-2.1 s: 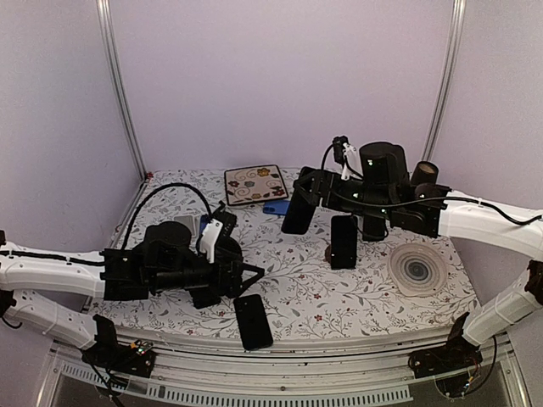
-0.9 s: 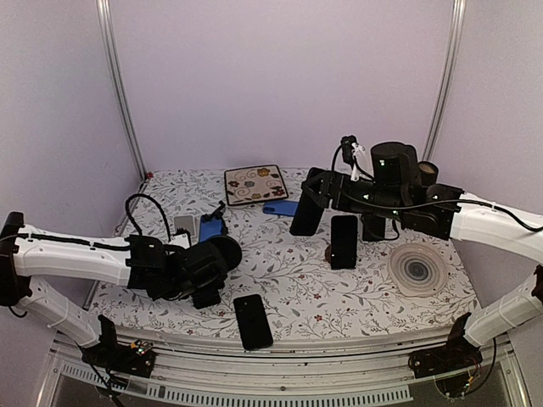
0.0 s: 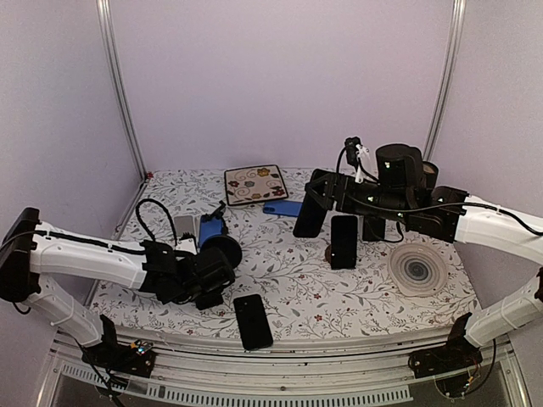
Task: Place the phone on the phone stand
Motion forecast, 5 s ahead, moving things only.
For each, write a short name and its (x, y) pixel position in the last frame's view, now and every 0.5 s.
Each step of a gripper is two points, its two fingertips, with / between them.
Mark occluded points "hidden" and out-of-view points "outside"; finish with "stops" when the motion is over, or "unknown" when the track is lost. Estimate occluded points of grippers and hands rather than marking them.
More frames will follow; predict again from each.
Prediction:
black phone: (313, 203) (313, 204) (314, 206) (322, 208) (337, 203) (348, 201) (350, 202) (350, 204) (350, 204) stops
black phone stand: (207, 292) (212, 297) (227, 296) (251, 283) (275, 262) (283, 254) (284, 258) stops
robot's left gripper: (191, 282)/(215, 277) (194, 287)/(219, 284) (211, 284)/(237, 283) (233, 274)/(259, 275) (261, 246)/(286, 248) (269, 243)/(293, 246) (272, 247)/(296, 250) (271, 245)/(302, 249) (274, 234)/(307, 237) (264, 244)/(295, 247) (261, 261)/(275, 263)
robot's right gripper: (308, 187)/(329, 192) (308, 188)/(329, 192) (309, 189)/(329, 194) (315, 192)/(336, 197) (333, 185)/(355, 190) (343, 183)/(366, 188) (344, 187)/(367, 192) stops

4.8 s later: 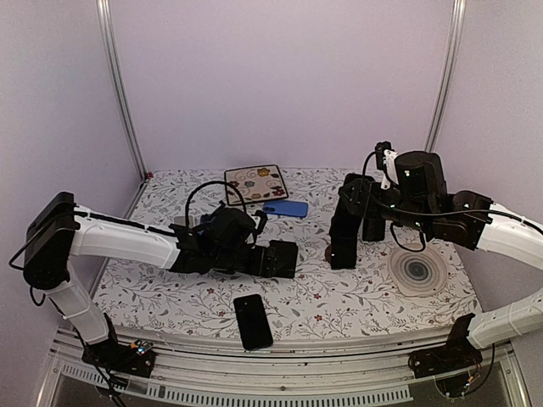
black phone: (348, 208) (348, 208) (351, 208) (353, 208) (351, 209) (348, 211) (336, 216) (321, 223) (312, 226) (306, 230) (301, 234)
robot's left gripper: (259, 258)/(282, 262) (266, 264)/(266, 264) (266, 269)/(266, 269) (265, 273)/(265, 273) (275, 270)/(275, 270) (278, 270)/(278, 270) (272, 266)/(272, 266) (264, 248)/(264, 248) (246, 241)/(246, 241) (239, 241)/(239, 241) (238, 242)/(238, 242)
robot's right gripper: (342, 191)/(366, 194) (342, 191)/(366, 194) (345, 191)/(369, 194) (345, 191)/(369, 194) (345, 191)/(369, 194) (342, 193)/(367, 195) (320, 208)/(346, 207) (305, 211)/(332, 209) (297, 215)/(324, 212) (292, 220)/(319, 217) (287, 224)/(314, 221)

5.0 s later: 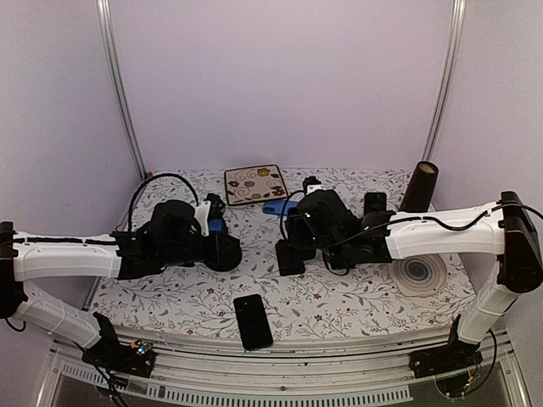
black phone: (301, 234) (295, 240) (294, 242) stops
robot's right gripper: (287, 224)/(314, 221) (282, 223)/(308, 220) (282, 231)/(308, 229) (282, 233)/(308, 231) stops

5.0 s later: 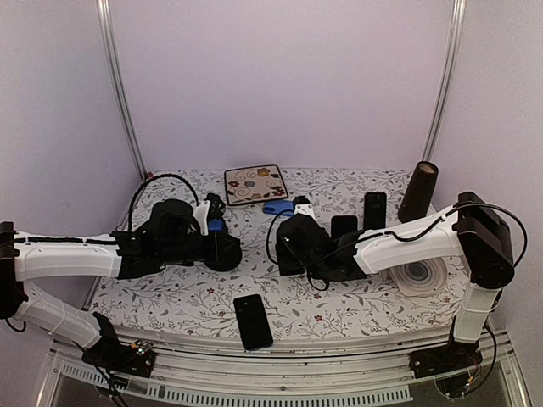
robot's left gripper: (238, 242)/(238, 242) (239, 242)/(239, 242) (239, 243)/(239, 243) (239, 243)/(239, 243) (240, 244)/(240, 244) (240, 244)/(240, 244) (237, 234)/(239, 234) (199, 225)/(220, 221) (198, 235)/(223, 230) (192, 242)/(216, 236) (191, 254)/(214, 249)
robot's right gripper: (280, 236)/(306, 234) (274, 237)/(310, 235) (274, 236)/(310, 234) (273, 237)/(309, 234) (270, 229)/(306, 227) (272, 224)/(308, 222) (275, 212)/(313, 211) (284, 203)/(322, 201) (290, 216)/(327, 211) (263, 282)/(299, 270) (241, 297)/(277, 286)

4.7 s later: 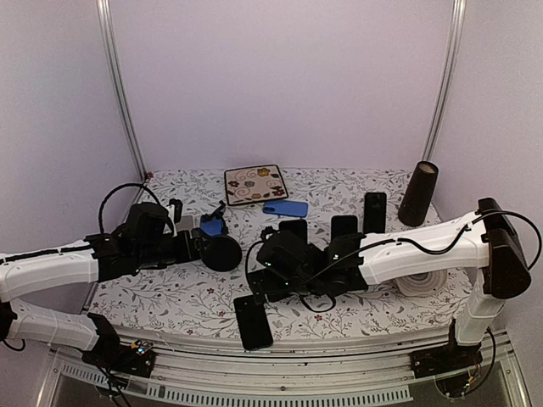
black phone: (253, 321) (253, 321) (253, 321) (253, 321) (251, 322) (251, 322) (254, 317) (254, 308) (248, 298) (242, 286) (241, 282)
robot's left gripper: (191, 248)/(215, 242) (192, 252)/(214, 247) (192, 250)/(214, 245) (191, 250)/(213, 244) (190, 249)/(211, 243) (190, 251)/(211, 245) (191, 260)/(212, 253) (196, 268)/(214, 261) (203, 284)/(213, 280) (220, 296)/(231, 294) (233, 293)/(243, 292)
robot's right gripper: (251, 286)/(287, 275) (243, 302)/(279, 292) (235, 309)/(271, 298) (232, 314)/(266, 301) (228, 313)/(257, 300) (232, 308)/(257, 298) (234, 304)/(258, 294) (238, 295)/(262, 286) (231, 271)/(256, 266) (226, 261)/(251, 258) (229, 261)/(253, 260)

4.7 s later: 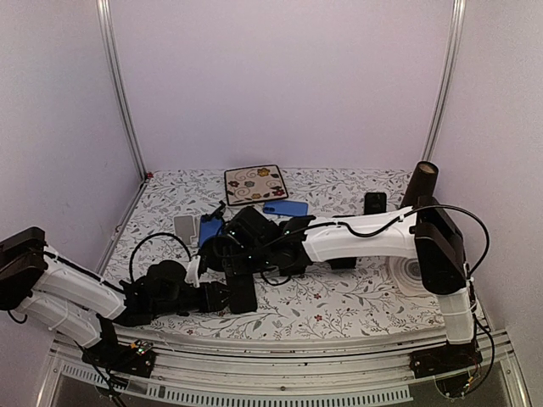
black phone: (241, 285) (241, 279) (240, 274) (239, 267) (234, 249) (231, 228) (236, 223) (234, 217) (240, 217) stops
robot's left gripper: (228, 294)/(239, 293) (237, 297)/(245, 297) (242, 293)/(243, 293) (236, 283)/(237, 283) (232, 273)/(234, 273) (227, 240)/(229, 241) (222, 234)/(224, 236) (222, 226)/(223, 228) (226, 228)/(228, 229) stops
robot's right gripper: (226, 262)/(251, 260) (231, 260)/(255, 259) (228, 250)/(252, 251) (223, 241)/(255, 243) (226, 229)/(260, 232) (242, 201)/(273, 209) (250, 196)/(276, 208) (251, 193)/(272, 207) (245, 202)/(262, 215) (249, 212)/(257, 219) (251, 214)/(256, 219)

